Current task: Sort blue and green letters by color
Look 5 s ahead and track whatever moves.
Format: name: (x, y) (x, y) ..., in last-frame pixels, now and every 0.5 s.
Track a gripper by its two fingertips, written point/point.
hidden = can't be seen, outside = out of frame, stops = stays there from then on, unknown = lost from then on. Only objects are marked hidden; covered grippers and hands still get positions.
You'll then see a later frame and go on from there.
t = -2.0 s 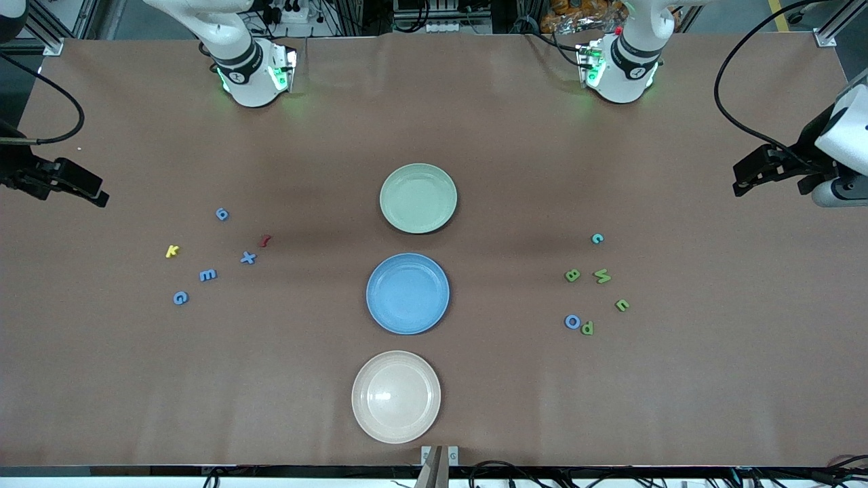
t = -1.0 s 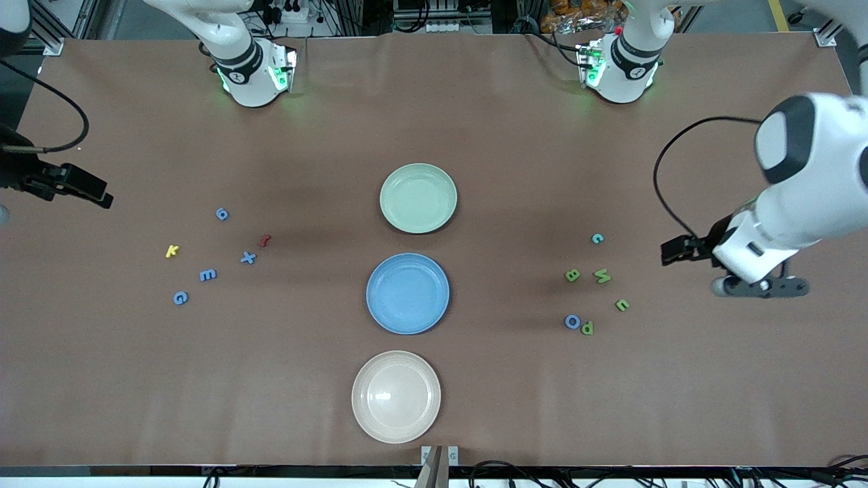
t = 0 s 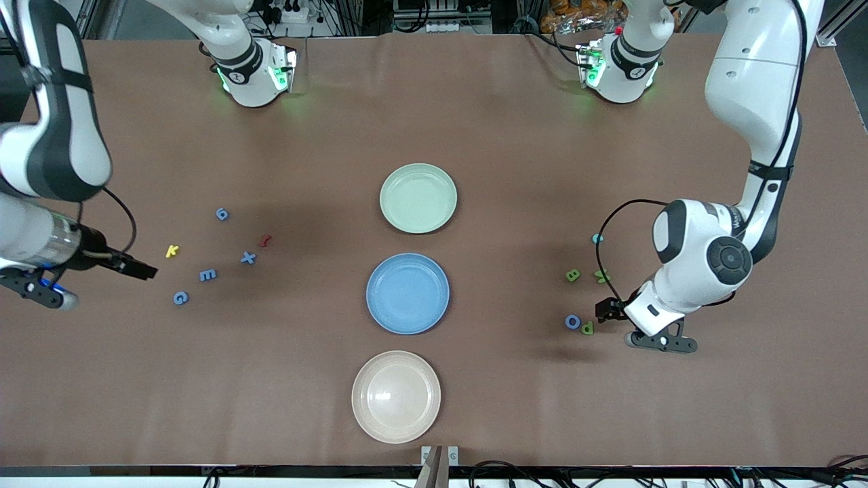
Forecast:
blue letter E: (208, 275) (208, 275) (208, 275) (208, 275) (208, 275) (206, 275) (205, 276) (244, 291) (334, 281) (379, 284) (400, 291)
robot's left gripper: (601, 320)/(640, 325) (591, 332)/(627, 337) (585, 335)/(613, 339) (581, 338)/(607, 343) (579, 338)/(603, 343) (580, 338)/(602, 343) (577, 338)/(600, 343) (578, 339)/(601, 343) (578, 338)/(600, 343) (578, 335)/(599, 339) (581, 333)/(596, 336)
robot's right gripper: (117, 255)/(153, 272) (150, 262)/(168, 294) (176, 272)/(182, 306) (197, 265)/(202, 296) (207, 261)/(212, 287) (209, 270)/(211, 278) (197, 272)/(203, 280) (248, 288)/(257, 292) (333, 276)/(344, 278) (380, 283)/(390, 284) (373, 279)/(404, 283)

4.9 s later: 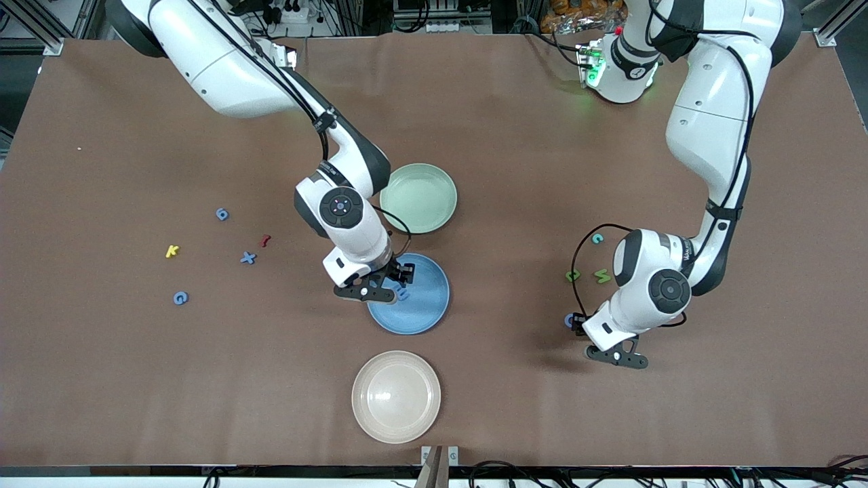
robot's left gripper: (578, 333)/(597, 337) (582, 332)/(593, 334) (578, 327)/(589, 330) (520, 303)/(532, 305) (454, 254)/(465, 253) (425, 211)/(435, 210) (416, 217)/(447, 210) (483, 253)/(523, 254) (536, 252)/(572, 267) (557, 261)/(585, 280) (560, 263)/(583, 280)
robot's right gripper: (381, 281)/(404, 284) (334, 292)/(370, 301) (229, 322)/(267, 330) (148, 307)/(188, 308) (152, 299)/(189, 300) (156, 296)/(191, 298) (164, 298)/(195, 299) (172, 301)/(184, 302) (178, 302)/(190, 304) (242, 303)/(254, 306) (312, 297)/(326, 299)

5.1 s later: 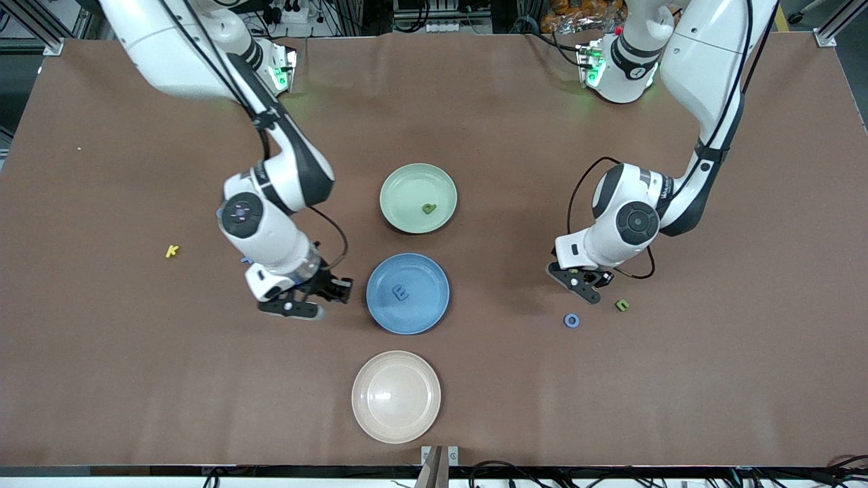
robot's left gripper: (559, 263)/(582, 280) (557, 264)/(578, 280) (559, 266)/(575, 278) (559, 270)/(568, 276) (492, 242)/(502, 245) (430, 207)/(440, 209) (411, 199)/(436, 201) (452, 227)/(488, 230) (533, 258)/(570, 257) (579, 274)/(614, 268) (590, 284)/(622, 277)
robot's right gripper: (333, 298)/(346, 300) (387, 294)/(401, 295) (381, 289)/(409, 291) (298, 292)/(336, 298) (220, 292)/(256, 301) (211, 280)/(244, 290) (226, 264)/(258, 272) (225, 261)/(256, 269) (229, 254)/(260, 261) (233, 254)/(260, 259) (240, 258)/(251, 259)

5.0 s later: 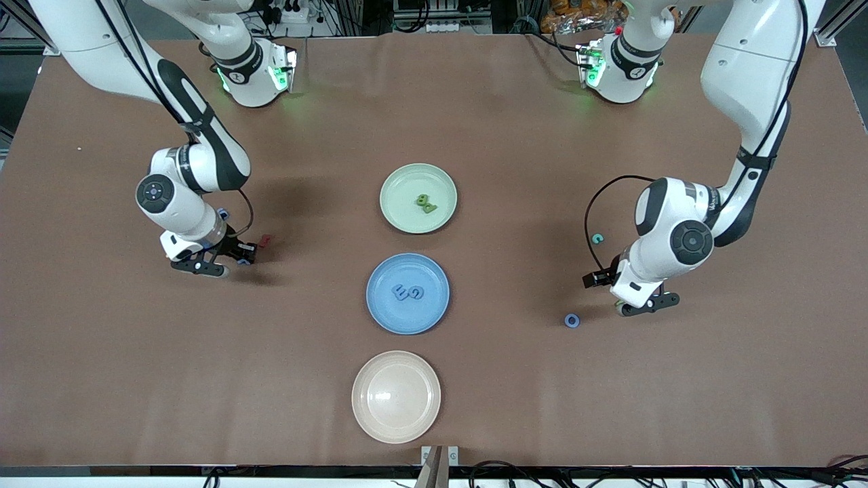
blue letter X: (243, 260) (260, 263) (319, 268) (384, 285) (392, 306) stops
robot's left gripper: (590, 284)/(621, 277) (586, 282)/(614, 275) (590, 280)/(607, 275) (589, 279)/(601, 277) (541, 273)/(554, 270) (479, 245)/(492, 242) (429, 213)/(441, 210) (416, 206)/(428, 202) (403, 210)/(428, 203) (455, 259)/(491, 251) (559, 296)/(598, 299)
robot's right gripper: (240, 258)/(251, 259) (246, 262)/(257, 265) (320, 265)/(332, 267) (385, 281)/(397, 283) (359, 274)/(391, 282) (277, 263)/(313, 266) (220, 246)/(257, 242) (194, 232)/(230, 223) (194, 221)/(228, 211) stops

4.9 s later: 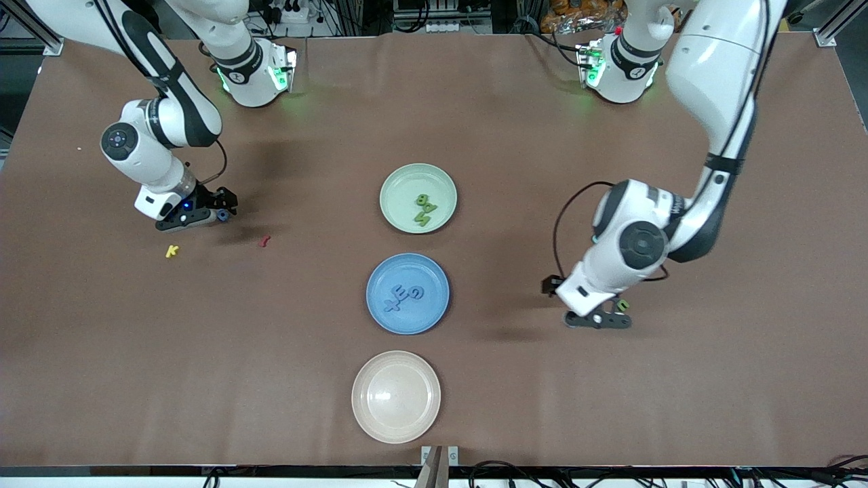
robot's left gripper: (549, 294)/(588, 296) (606, 305)/(645, 307) (613, 307)/(647, 299) (620, 308)/(650, 299) (620, 311)/(643, 304) (616, 313)/(636, 306) (622, 312)/(631, 309) (608, 314)/(618, 311) (524, 279)/(534, 276) (434, 213)/(443, 210) (407, 200)/(427, 196)
robot's right gripper: (200, 221)/(233, 212) (200, 220)/(232, 211) (206, 219)/(234, 211) (210, 219)/(229, 213) (211, 219)/(223, 215) (206, 222)/(217, 219) (203, 224)/(215, 221) (204, 224)/(214, 221) (204, 224)/(213, 221) (202, 225)/(212, 222) (197, 228)/(207, 226)

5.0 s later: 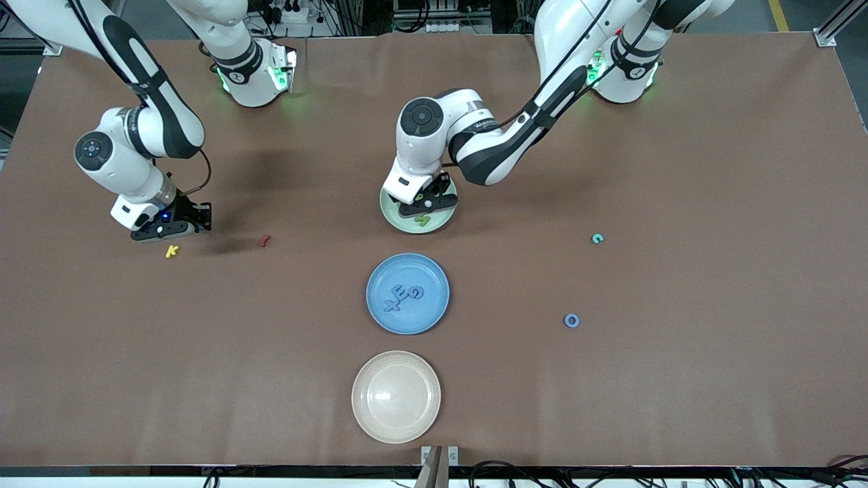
robot's left gripper: (406, 202)/(428, 197) (421, 249)/(461, 240) (512, 284)/(559, 276) (614, 279)/(662, 272) (722, 238)/(774, 234) (756, 220)/(814, 218) (747, 208)/(806, 207) (741, 203)/(799, 202) (743, 199)/(803, 197) (751, 187)/(813, 186) (747, 181)/(810, 181)
robot's right gripper: (198, 229)/(208, 227) (233, 248)/(243, 247) (296, 268)/(307, 268) (362, 296)/(372, 297) (386, 294)/(409, 300) (313, 299)/(347, 312) (165, 285)/(203, 293) (53, 223)/(99, 233) (0, 180)/(54, 190) (7, 176)/(62, 184) (8, 183)/(64, 192)

